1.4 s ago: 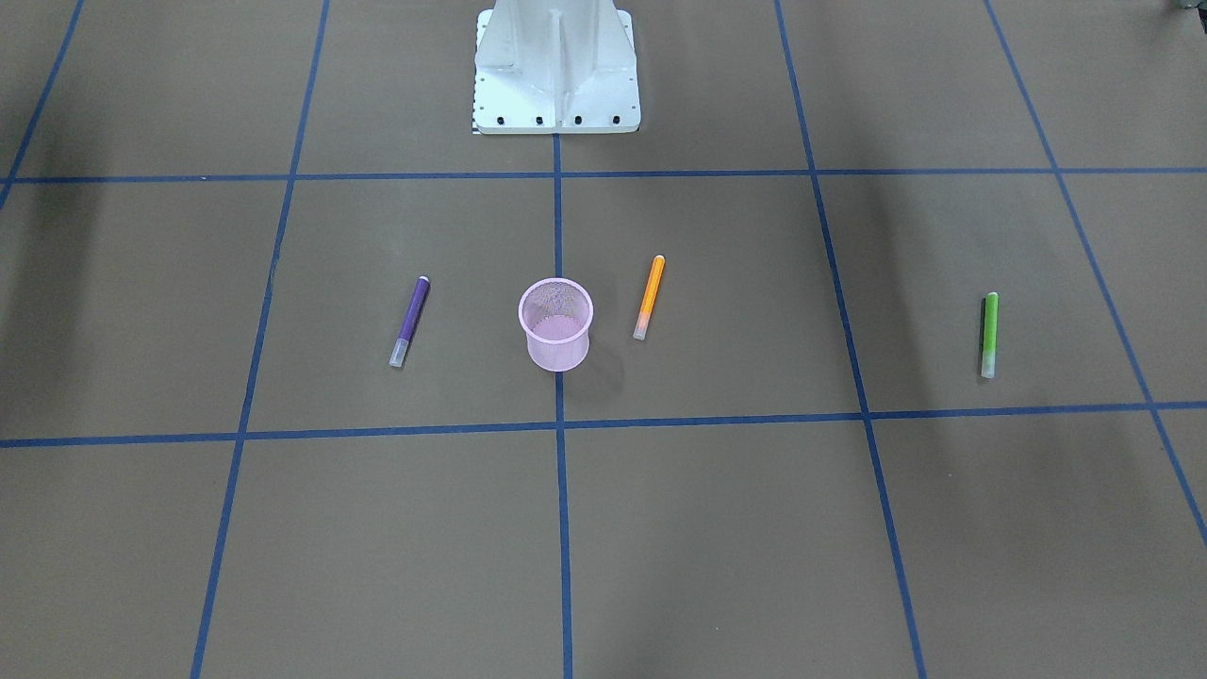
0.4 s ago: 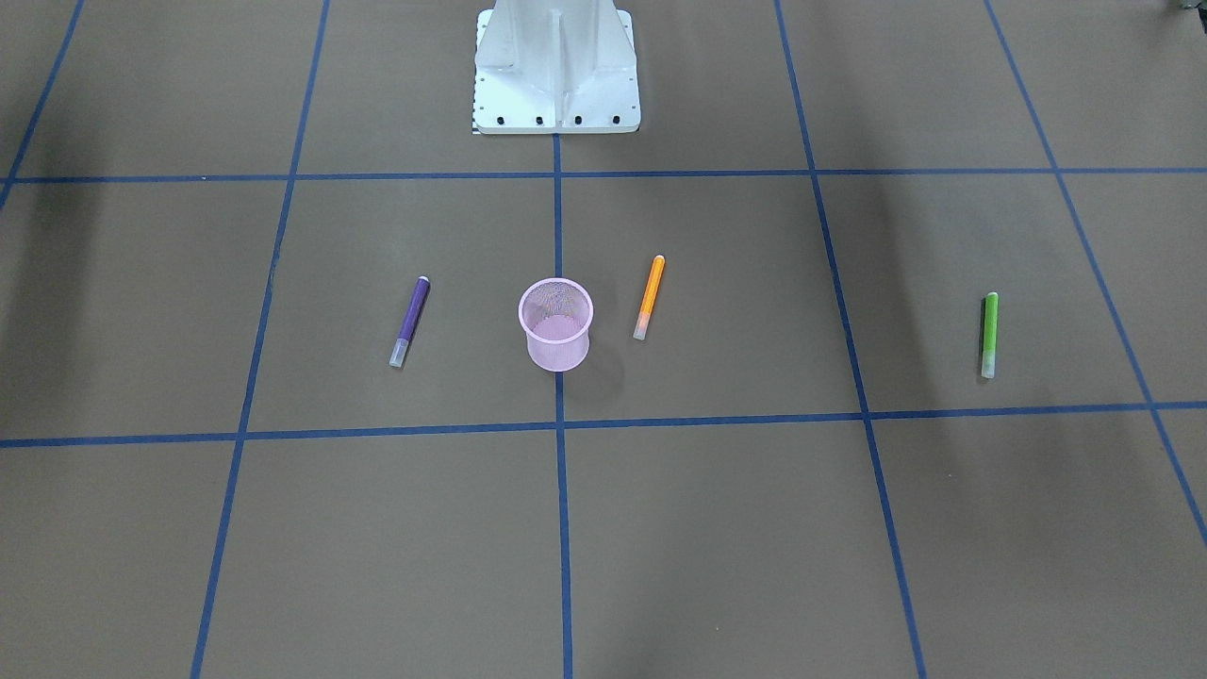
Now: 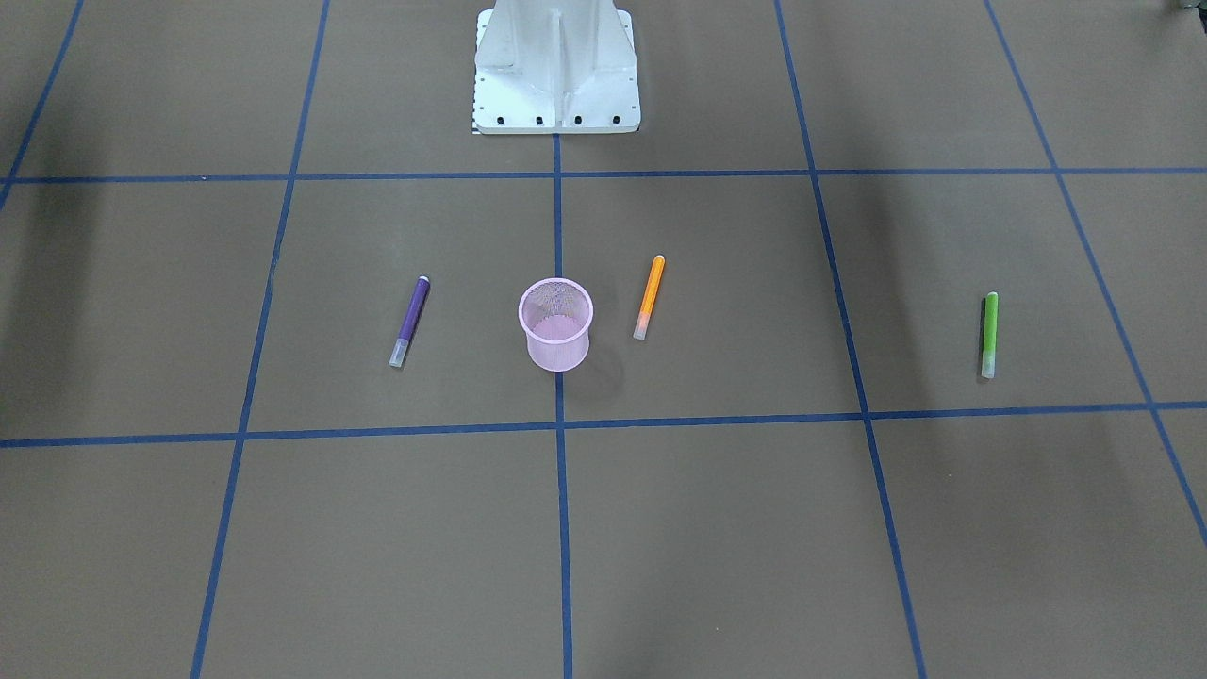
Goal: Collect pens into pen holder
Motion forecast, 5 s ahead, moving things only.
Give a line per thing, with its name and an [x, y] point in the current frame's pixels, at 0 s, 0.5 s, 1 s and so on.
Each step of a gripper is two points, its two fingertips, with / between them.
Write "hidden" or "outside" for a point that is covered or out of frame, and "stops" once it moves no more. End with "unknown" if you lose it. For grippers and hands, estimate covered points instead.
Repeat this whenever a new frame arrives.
robot's left gripper: outside outside [1142, 326]/[1072, 306] [1068, 351]/[1001, 338] [1042, 360]/[976, 349] [1025, 361]/[962, 350] [1021, 367]/[965, 356] [1009, 364]/[972, 357] stops

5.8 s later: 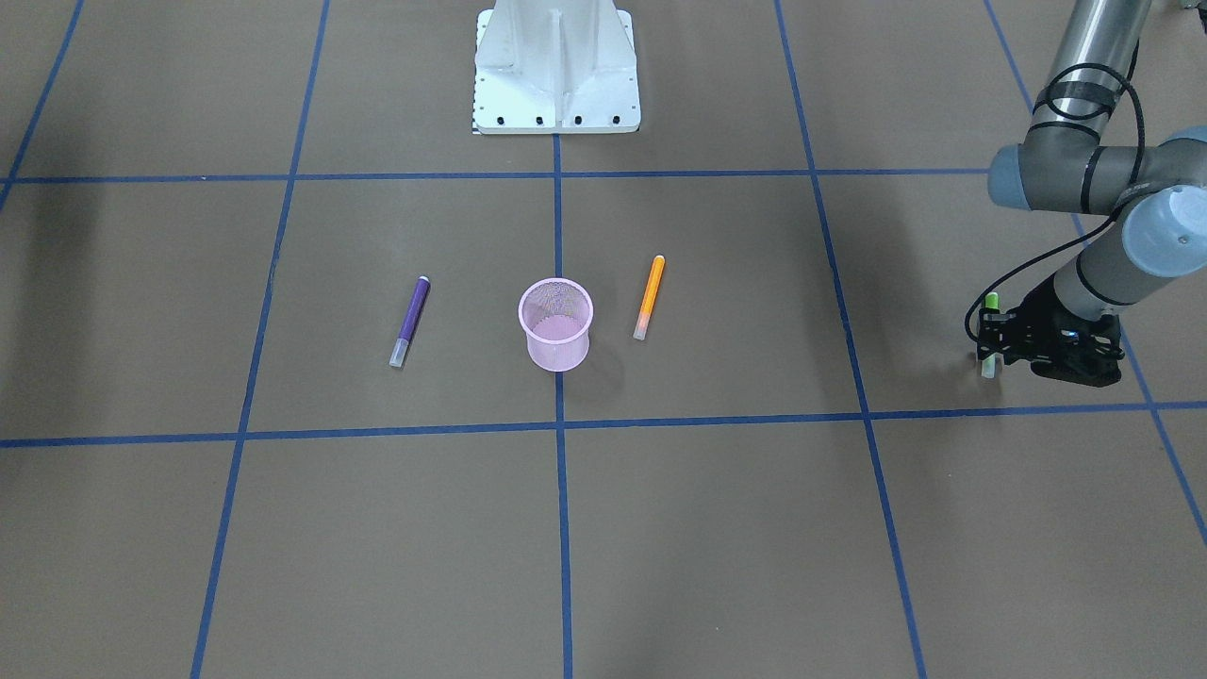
green highlighter pen: [988, 336] [988, 336] [988, 336] [988, 336] [988, 335] [987, 334] [980, 314] [941, 305] [867, 311] [788, 323] [780, 323]
robot's left gripper: [1002, 359]/[977, 354] [1000, 358]/[975, 353] [997, 357]/[973, 352] [997, 357]/[973, 352] [997, 354]/[973, 349] [992, 352]/[975, 349] [984, 334]/[972, 332] [952, 316]/[940, 315] [873, 334]/[860, 334] [796, 344]/[782, 345] [774, 341]/[760, 342]

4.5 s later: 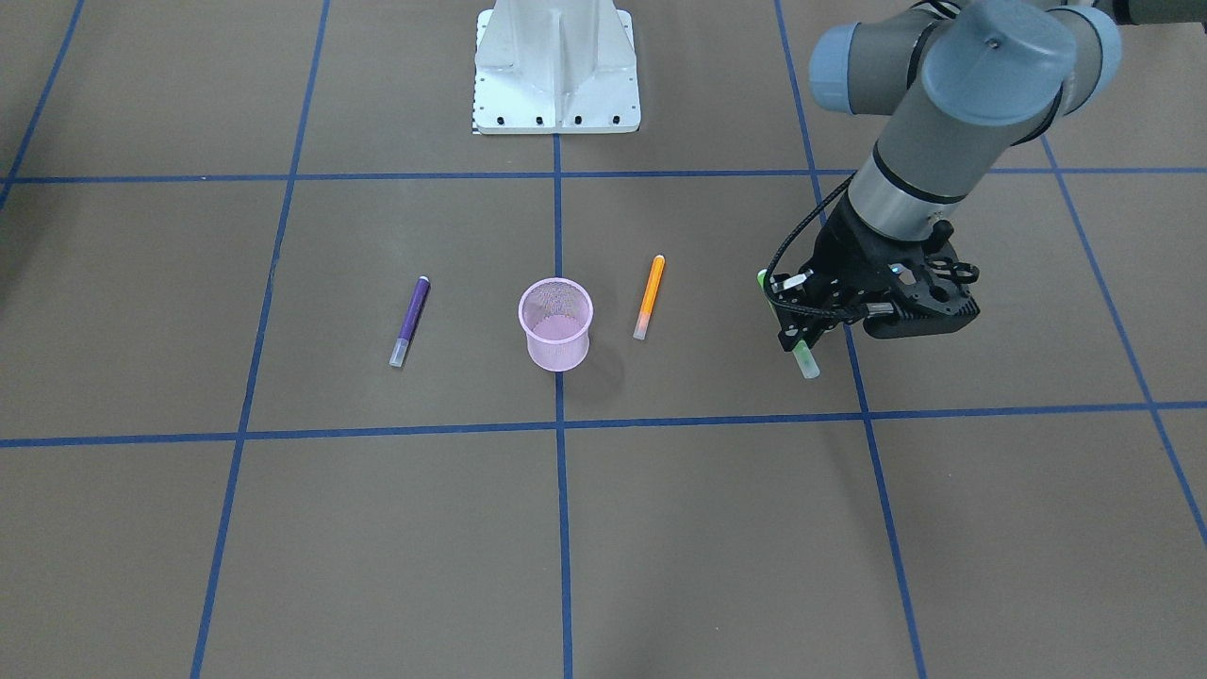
green highlighter pen: [788, 323] [780, 323] [772, 323] stops
robot's left gripper: [799, 344]/[785, 345] [775, 341]/[761, 343] stops

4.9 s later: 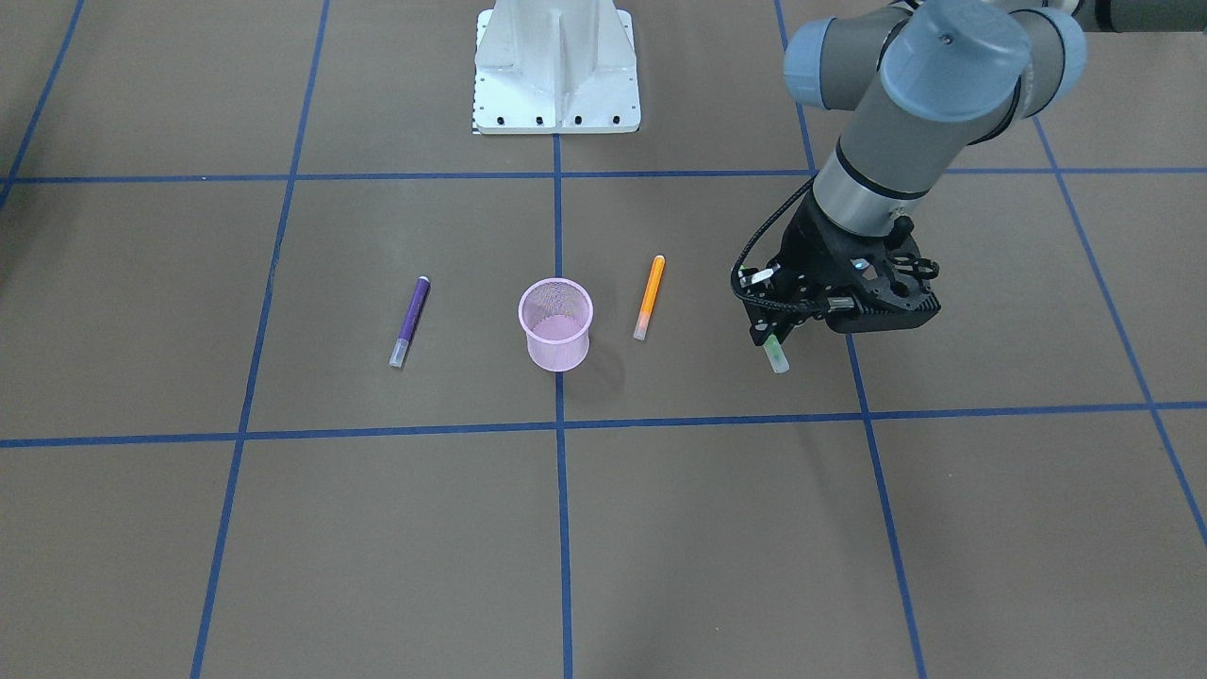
green highlighter pen: [764, 323] [764, 323] [764, 323] [723, 321] [650, 317] [618, 321] [590, 325] [566, 328] stops
robot's left gripper: [770, 339]/[756, 340] [769, 338]/[756, 339] [770, 339]/[756, 339] [766, 339]/[752, 340] [662, 331]/[647, 332] [590, 340]/[574, 340] [590, 349]/[576, 349] [576, 348]/[563, 348] [588, 341]/[542, 337] [641, 316]/[567, 302] [679, 310]/[609, 295]

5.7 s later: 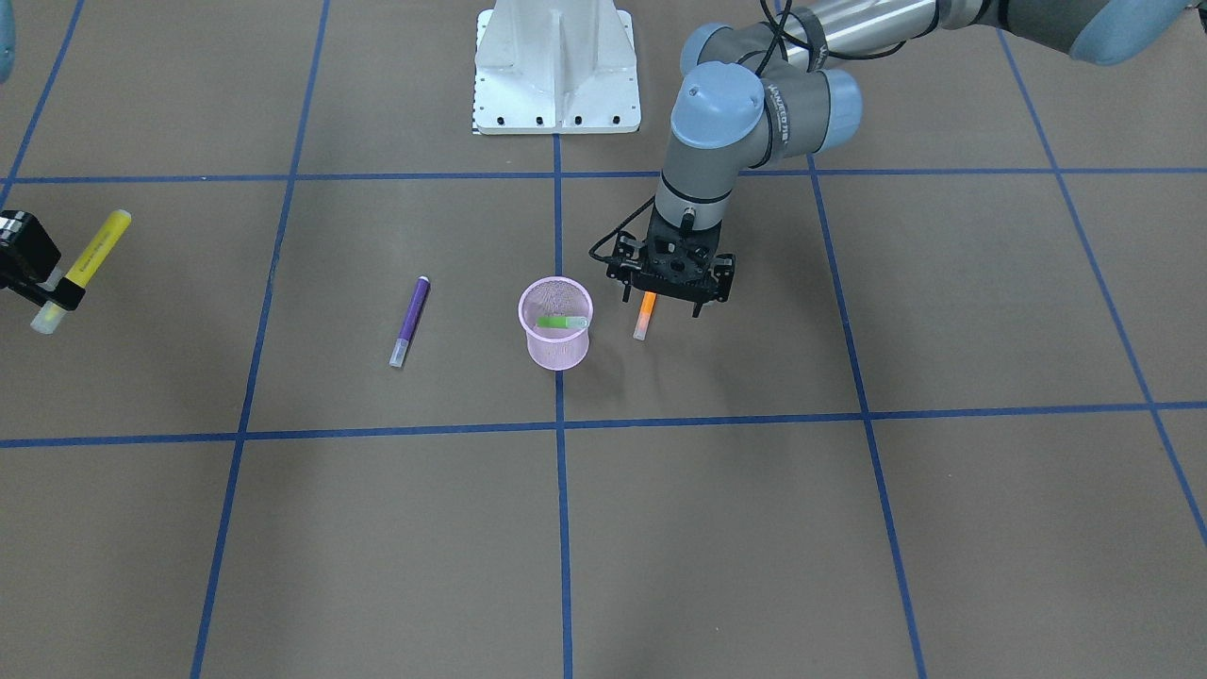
orange highlighter pen: [649, 296] [649, 296] [650, 297] [657, 302] [665, 308] [676, 314] [709, 321] [742, 328] [762, 333] stops
yellow highlighter pen: [81, 272] [134, 268] [182, 264] [195, 261] [208, 257] [232, 257] [338, 280] [443, 302] [513, 316] [531, 319] [550, 323]
robot's left gripper: [690, 312]/[627, 298] [681, 318]/[621, 304] [669, 314]/[619, 302] [651, 306]/[630, 301] [645, 304]/[634, 301] [682, 323]/[670, 320] [736, 336]/[723, 333] [762, 337]/[748, 334] [765, 340]/[751, 337] stops
robot's right gripper: [85, 308]/[71, 308] [152, 303]/[138, 303] [191, 300]/[177, 301] [200, 298]/[186, 299] [200, 296]/[186, 297] [236, 291]/[222, 292] [378, 301]/[362, 303] [495, 317]/[479, 320] [541, 351]/[525, 352] [558, 335]/[544, 336] [566, 326]/[542, 328]

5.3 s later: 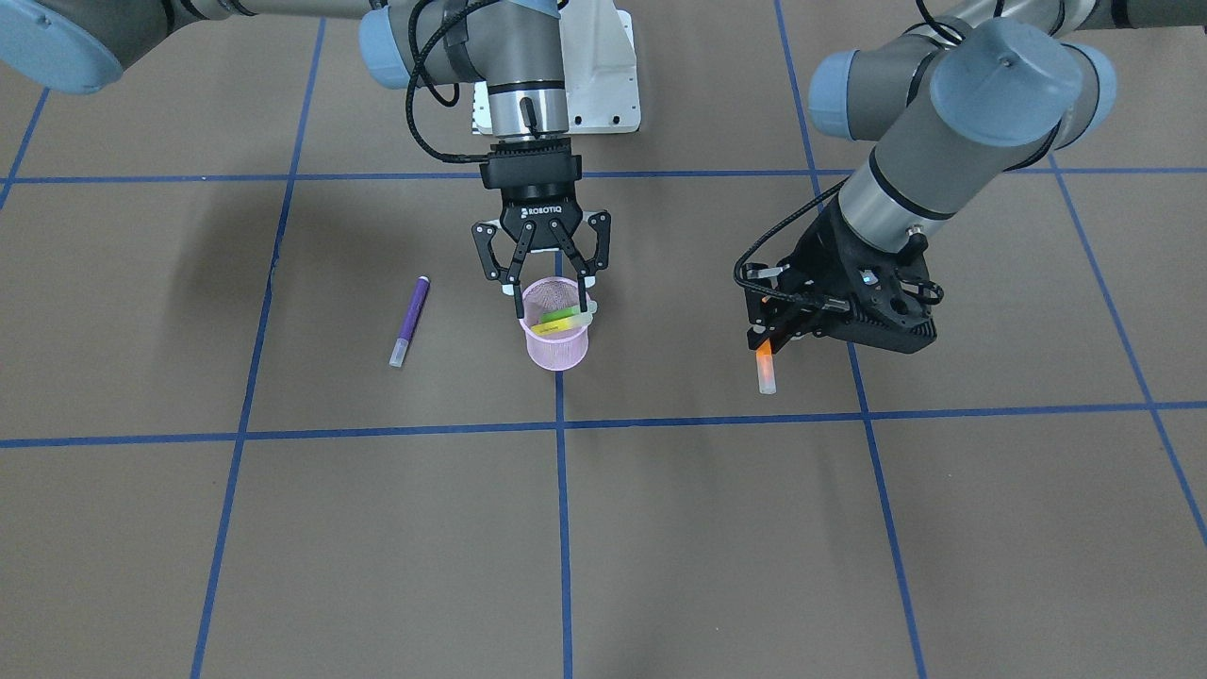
orange highlighter pen: [762, 339] [727, 346] [691, 351] [642, 333] [593, 315] [563, 304] [560, 306] [556, 308] [554, 313] [554, 320] [554, 328]
robot's left gripper: [765, 347]/[751, 344] [750, 349]/[736, 346] [691, 356]/[676, 354] [608, 334]/[594, 333] [579, 309]/[565, 309] [563, 320]/[548, 320] [558, 323]/[544, 323] [561, 328]/[548, 329] [560, 321]/[539, 321] [577, 299]/[505, 297] [628, 296]/[544, 288]
robot's right gripper: [581, 320]/[535, 325] [564, 319]/[485, 331] [437, 341]/[356, 345] [405, 349]/[326, 347] [404, 350]/[327, 346] [402, 353]/[326, 348] [402, 353]/[326, 349] [402, 353]/[326, 349] [401, 354]/[325, 350] [403, 354]/[328, 349] [415, 352]/[342, 348]

